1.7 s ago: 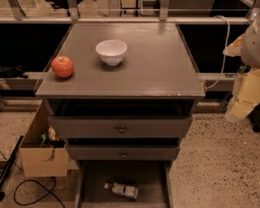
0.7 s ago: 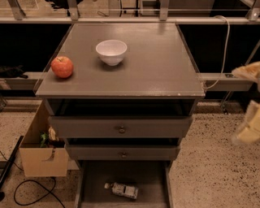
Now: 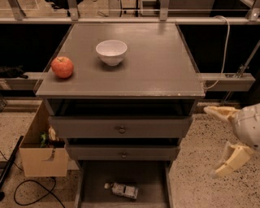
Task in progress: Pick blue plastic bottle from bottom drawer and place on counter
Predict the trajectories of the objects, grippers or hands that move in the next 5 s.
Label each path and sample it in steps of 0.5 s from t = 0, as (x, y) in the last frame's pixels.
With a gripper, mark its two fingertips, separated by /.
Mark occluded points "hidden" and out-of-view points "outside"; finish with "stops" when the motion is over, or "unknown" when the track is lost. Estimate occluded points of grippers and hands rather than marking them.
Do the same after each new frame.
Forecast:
robot gripper: (204, 109)/(211, 176) (193, 118)/(199, 182) (183, 127)/(186, 185) (177, 135)/(176, 186) (176, 140)/(171, 186) (173, 151)/(163, 191) (170, 161)/(155, 197) (166, 168)/(149, 201) (160, 167)/(146, 201) (154, 165)/(143, 201) (149, 168)/(140, 203)

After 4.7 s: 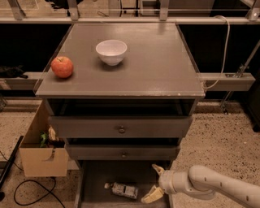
robot gripper: (152, 165)/(142, 201) (148, 169)/(139, 203) (143, 174)/(136, 206) (138, 177)/(132, 206) (135, 176)/(128, 206) (134, 175)/(127, 206) (133, 177)/(126, 205) (132, 178)/(125, 203) (131, 180)/(125, 201) (130, 182)/(125, 199) (129, 184)/(126, 197)

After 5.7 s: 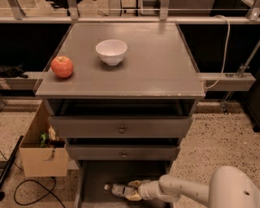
clear plastic bottle with white cap: (122, 191) (125, 195) (130, 200) (137, 203) (148, 198) (155, 188) (157, 170) (165, 146) (166, 129) (164, 115) (162, 97)
robot gripper: (128, 184)/(126, 197) (131, 187)/(129, 201) (139, 194)/(136, 206) (148, 197)/(145, 206) (158, 191)/(155, 206) (165, 180)/(163, 201) (166, 161)/(165, 183) (177, 136)/(177, 158) (179, 117)/(180, 140) (175, 103)/(178, 126) (172, 82)/(177, 105)

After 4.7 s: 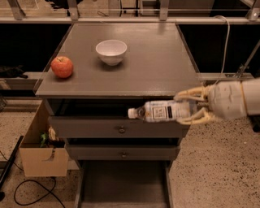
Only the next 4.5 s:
clear plastic bottle with white cap: (163, 111) (162, 90) (159, 68) (160, 59) (159, 62) (155, 70) (150, 72) (148, 72) (148, 72) (148, 70)
robot gripper: (174, 98)/(177, 121) (172, 75)/(177, 98) (170, 53)/(173, 75) (171, 45)/(173, 66) (169, 47)/(170, 68) (165, 56)/(165, 75) (161, 60)/(161, 78) (158, 61)/(159, 79) (158, 61)/(159, 79) (163, 51)/(165, 94)

